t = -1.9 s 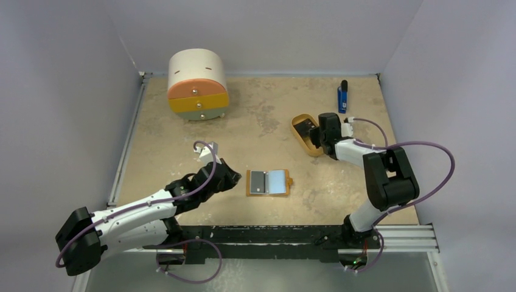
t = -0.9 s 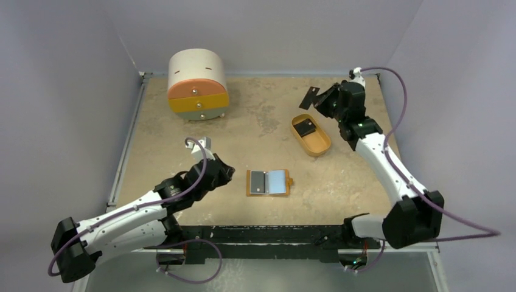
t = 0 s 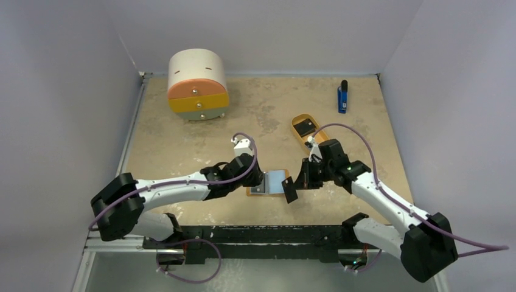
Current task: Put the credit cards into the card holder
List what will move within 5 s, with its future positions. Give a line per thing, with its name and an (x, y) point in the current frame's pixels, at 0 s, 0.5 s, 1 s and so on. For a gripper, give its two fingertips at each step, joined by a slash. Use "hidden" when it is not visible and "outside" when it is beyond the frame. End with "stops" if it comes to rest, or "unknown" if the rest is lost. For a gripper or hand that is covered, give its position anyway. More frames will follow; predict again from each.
black credit card: (289, 190) (294, 191) (299, 190) (296, 190) (293, 192) (292, 195) (292, 196) (293, 196) (289, 193) (282, 188) (275, 188)
robot's left gripper: (260, 175)/(263, 175) (267, 178)/(275, 178) (275, 178)/(283, 179) (273, 180)/(281, 182) (274, 180)/(275, 181) (270, 172)/(276, 173) (254, 183)/(259, 183) (256, 182)/(260, 182) (257, 181)/(262, 182) (255, 181)/(260, 182) (246, 176)/(252, 176)
robot's right gripper: (292, 187)/(292, 187) (294, 193)/(294, 193) (302, 189)/(302, 189) (300, 188)/(300, 188) (296, 189)/(296, 189) (295, 193)/(295, 193) (295, 192)/(295, 192) (296, 193)/(296, 193) (292, 192)/(292, 192) (284, 185)/(284, 185) (278, 185)/(278, 185)

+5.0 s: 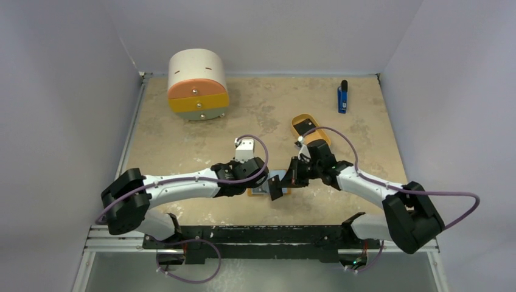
robot's left gripper: (246, 176)/(252, 176) (250, 174)/(255, 174) (257, 179)/(260, 179) stops

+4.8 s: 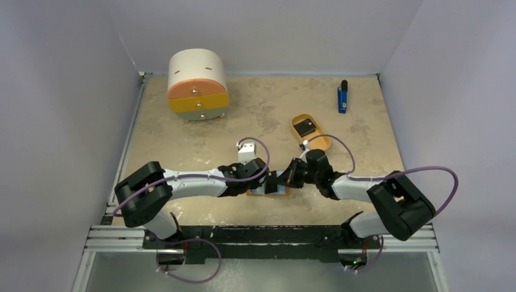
black credit card: (271, 182) (270, 182) (267, 183) (268, 184) (271, 185) (270, 185) (265, 185) (261, 184) (255, 183) stops
robot's left gripper: (254, 179)/(255, 179) (254, 179)/(255, 179) (254, 179)/(255, 179) (249, 180)/(251, 180) (236, 183)/(239, 183) (244, 185)/(245, 184) (248, 185)/(248, 185) (247, 187)/(247, 187) (241, 186)/(242, 186) (239, 175)/(241, 175) (247, 168)/(258, 168)
robot's right gripper: (275, 180)/(275, 180) (274, 179)/(274, 179) (271, 182)/(271, 182) (269, 183)/(273, 184) (269, 183)/(274, 185) (267, 184)/(272, 186) (265, 185)/(270, 187) (262, 183)/(267, 185) (258, 179)/(264, 180) (267, 169)/(274, 170) (307, 133)/(317, 141)

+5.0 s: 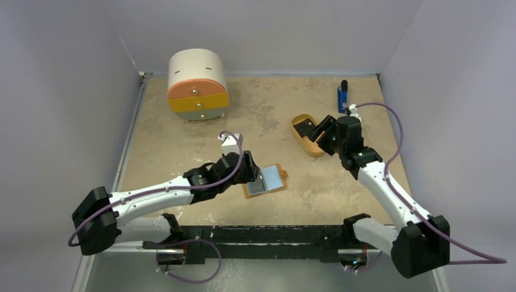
robot's left gripper: (247, 169)/(258, 168) (237, 174)/(246, 173) (235, 176)/(244, 175) (234, 176)/(243, 175) (234, 176)/(242, 175) (234, 177)/(242, 176) (235, 177)/(242, 176) (236, 177)/(243, 177) (236, 177)/(243, 177) (235, 177)/(242, 177) (230, 172)/(237, 171)
robot's right gripper: (307, 133)/(317, 141) (309, 129)/(316, 140) (308, 126)/(313, 137) (307, 125)/(311, 134) (305, 127)/(309, 134) (306, 131)/(309, 136) (307, 132)/(309, 136) (309, 135)/(310, 136) (310, 133)/(310, 133) (310, 127)/(310, 127) (309, 105)/(309, 105)

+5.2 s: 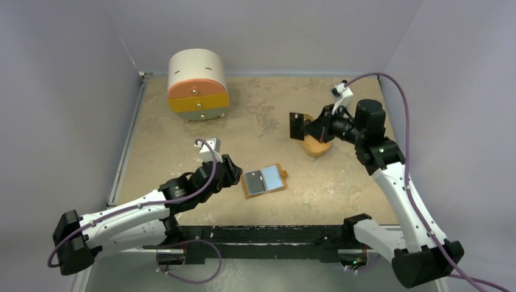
black credit card: (297, 126) (296, 144) (296, 161) (296, 176) (299, 178) (299, 179) (295, 182) (288, 188) (281, 194) (278, 196) (277, 195)
robot's left gripper: (232, 170)/(241, 169) (257, 176)/(267, 177) (248, 175)/(256, 175) (264, 173)/(274, 174) (270, 177)/(280, 180) (272, 179)/(276, 180) (268, 181)/(269, 181) (261, 184)/(261, 184) stops
robot's right gripper: (302, 127)/(302, 127) (304, 173)/(304, 173) (293, 183)/(293, 183) (301, 175)/(301, 175) (304, 179)/(304, 179) (304, 179)/(304, 179) (298, 183)/(298, 183) (291, 191)/(291, 191) (284, 194)/(284, 194) (281, 194)/(281, 194) (280, 192)/(280, 192)

